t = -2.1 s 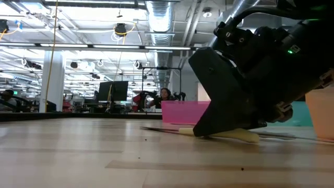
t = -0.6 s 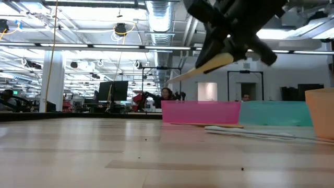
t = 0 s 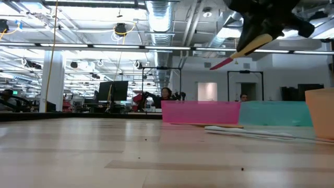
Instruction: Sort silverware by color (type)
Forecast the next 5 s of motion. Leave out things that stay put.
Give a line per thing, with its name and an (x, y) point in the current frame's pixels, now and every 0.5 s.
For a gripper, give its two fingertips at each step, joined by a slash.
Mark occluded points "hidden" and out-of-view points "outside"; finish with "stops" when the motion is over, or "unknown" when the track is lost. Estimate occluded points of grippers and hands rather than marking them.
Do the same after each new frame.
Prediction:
knife with pale yellow handle: (243, 52) (258, 56) (281, 46) hidden hidden hidden hidden hidden hidden hidden hidden
orange plastic bin: (322, 113) (322, 113) (322, 113) (322, 113) (322, 113) (323, 113) (326, 112) (328, 111) stops
robot's right gripper: (236, 50)/(242, 52) (250, 55)/(256, 56) (266, 49)/(272, 50) outside outside outside outside outside outside outside (242, 4)/(245, 10)

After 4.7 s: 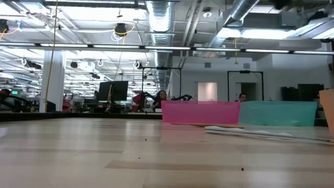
knife with thin wooden handle: (208, 125) (208, 125) (208, 125) (208, 125) (208, 125) (208, 125) (204, 126) (198, 126) stops
robot's right gripper: (274, 4)/(279, 10) (235, 3)/(239, 8) (240, 21)/(241, 24) (211, 64)/(216, 69) (191, 107)/(199, 107) (191, 135)/(199, 133) (194, 134)/(195, 134) (179, 121)/(179, 121) (167, 106)/(167, 106) (161, 99)/(163, 100) (184, 92)/(190, 95)

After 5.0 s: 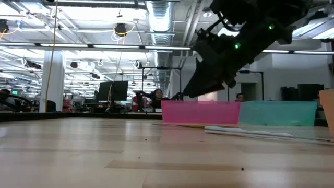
knife with thin wooden handle: (198, 126) (199, 126) (200, 126) (199, 98) (201, 69) (211, 71) (210, 79) (202, 89) hidden hidden hidden
robot's right gripper: (184, 92)/(190, 95) (191, 134)/(200, 133) (202, 138)/(203, 138) (194, 116)/(195, 117) (194, 60)/(194, 61) (209, 69)/(209, 70) (208, 78)/(208, 78) (194, 88)/(195, 88) (193, 102)/(194, 102) (192, 111)/(193, 111) (194, 113)/(196, 114)

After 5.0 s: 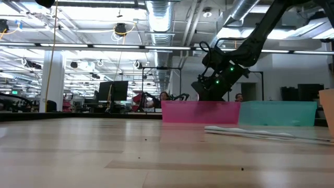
knife with white handle: (263, 134) (263, 134) (263, 134) (263, 134) (263, 134) (263, 134) (263, 134) (263, 134) (263, 134) (263, 134) (257, 130)
robot's right gripper: (194, 113)/(196, 114) (191, 96)/(197, 99) (198, 44)/(201, 51) (204, 30)/(208, 41) (187, 63)/(194, 71) (210, 105)/(216, 102) (239, 113)/(241, 108) (253, 146)/(251, 142) (256, 139)/(258, 140) (256, 147)/(257, 147) (249, 140)/(249, 139)

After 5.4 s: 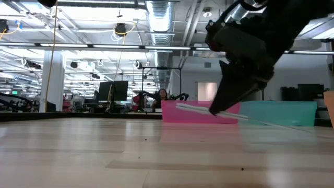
knife with white handle: (236, 116) (204, 96) (189, 88) (181, 70) (191, 52) (204, 54) (214, 58) (246, 64) (258, 77) (258, 91) (258, 101)
robot's right gripper: (212, 111)/(213, 111) (174, 81)/(175, 82) (164, 73)/(165, 74) (163, 61)/(163, 62) (175, 39)/(176, 40) (192, 46)/(193, 47) (199, 52)/(200, 52) (235, 57)/(235, 57) (249, 74)/(250, 73) (253, 93)/(254, 93) (249, 103)/(252, 102)

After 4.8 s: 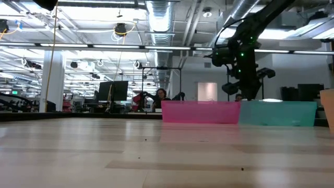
robot's left gripper: outside (91, 0)/outside outside outside outside outside outside (65, 0)/outside (65, 3)/outside (67, 6)/outside (70, 17)/(61, 3)
robot's right gripper: (250, 100)/(252, 99) (246, 104)/(252, 102) (222, 83)/(228, 82) (188, 9)/(190, 16) outside outside outside outside outside outside outside

